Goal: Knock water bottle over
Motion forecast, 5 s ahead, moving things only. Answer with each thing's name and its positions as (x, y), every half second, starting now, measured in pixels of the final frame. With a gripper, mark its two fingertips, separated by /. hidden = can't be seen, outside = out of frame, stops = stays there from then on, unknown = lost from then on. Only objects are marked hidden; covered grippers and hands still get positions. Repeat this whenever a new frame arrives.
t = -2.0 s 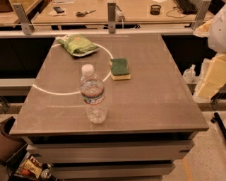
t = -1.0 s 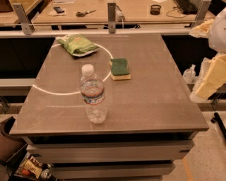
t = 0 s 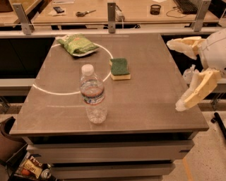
robot gripper with yellow fingers: (168, 44)/(178, 107) (151, 43)/(156, 105) (129, 43)/(127, 101) (119, 48)/(110, 97) (116, 51)/(104, 95) (117, 50)/(104, 99) (119, 51)/(106, 101) (120, 56)/(106, 106) (117, 60)/(102, 110) (110, 63)/(97, 109) (99, 70)/(91, 98)

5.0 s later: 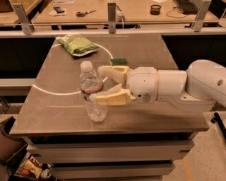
clear plastic water bottle: (93, 92) (91, 89) (90, 88) (90, 88) (96, 84) (103, 79) (108, 77) (109, 81) (108, 89) (102, 98) (97, 103)
robot gripper with yellow fingers: (99, 70)/(91, 98) (96, 72)/(90, 93) (94, 73)/(89, 89) (94, 73)/(89, 89) (99, 69)/(95, 84) (104, 64)/(101, 79) (107, 61)/(104, 75) (104, 64)/(102, 79) (100, 72)/(99, 87) (92, 83)/(92, 97) (87, 91)/(86, 104)

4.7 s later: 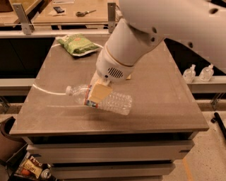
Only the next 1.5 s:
clear plastic water bottle: (100, 100) (95, 104) (93, 105) (92, 105)
robot gripper with yellow fingers: (90, 86)/(90, 100) (85, 93)/(85, 106) (83, 95)/(82, 108) (81, 95)/(81, 108)

